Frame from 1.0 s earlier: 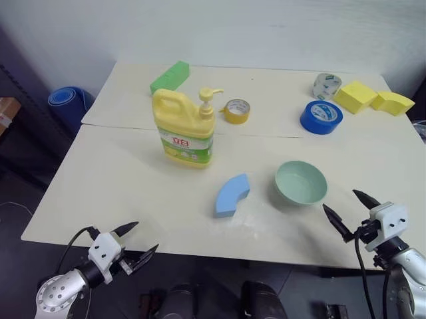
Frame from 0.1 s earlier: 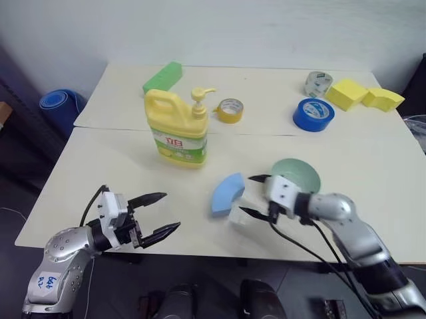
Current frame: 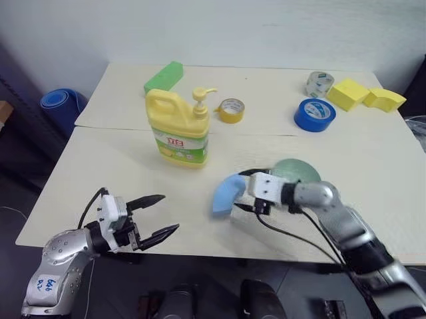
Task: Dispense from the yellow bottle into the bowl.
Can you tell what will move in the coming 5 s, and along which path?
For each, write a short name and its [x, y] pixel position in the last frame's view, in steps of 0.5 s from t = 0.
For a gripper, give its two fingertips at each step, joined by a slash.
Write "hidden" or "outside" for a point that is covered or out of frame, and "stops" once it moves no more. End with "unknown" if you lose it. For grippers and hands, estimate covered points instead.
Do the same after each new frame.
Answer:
blue curved foam block: [228, 195] [225, 197] [221, 199] [316, 179] [383, 171] [396, 182] [398, 185] [398, 185] [395, 182] [386, 175] [385, 173]
green bowl: [296, 180] [293, 180] [290, 179] [293, 179] [295, 180] [300, 181] [291, 166] [274, 140] [254, 114] [234, 98] [224, 84]
left gripper: [166, 196]/[180, 225] [167, 197]/[182, 225] [168, 199]/[184, 225] [193, 185]/[207, 217] [211, 172]/[225, 205] [204, 178]/[218, 209] [198, 149]/[209, 172] [194, 99]/[200, 111] [198, 47]/[200, 50] [211, 56]/[214, 59] [210, 64]/[212, 66]
right gripper: [231, 203]/[237, 174] [228, 203]/[229, 181] [225, 203]/[221, 189] [316, 188]/[322, 173] [361, 182]/[377, 166] [298, 193]/[317, 176] [268, 184]/[285, 170] [255, 160]/[266, 150] [238, 134]/[244, 127] [220, 119]/[226, 111] [212, 108]/[217, 100]

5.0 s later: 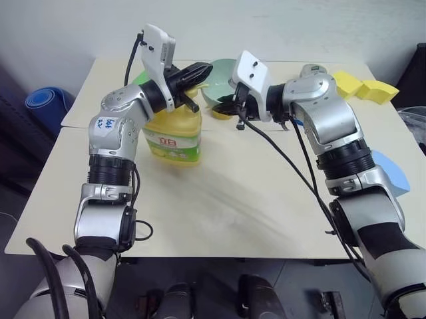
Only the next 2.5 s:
green bowl: [224, 84] [220, 86] [220, 89] [220, 91] [221, 91] [232, 89]
yellow pump bottle: [172, 124] [174, 126] [175, 127] [178, 127] [182, 127] [186, 125]
left gripper: [210, 64]/[212, 66] [211, 72]/[214, 75] [209, 75]/[211, 77] [206, 75]/[208, 78] [203, 74]/[205, 77] [197, 74]/[199, 76]
right gripper: [212, 108]/[217, 100] [208, 110]/[213, 102] [206, 112]/[211, 104] [206, 114]/[212, 106] [208, 114]/[214, 105] [220, 112]/[226, 104]

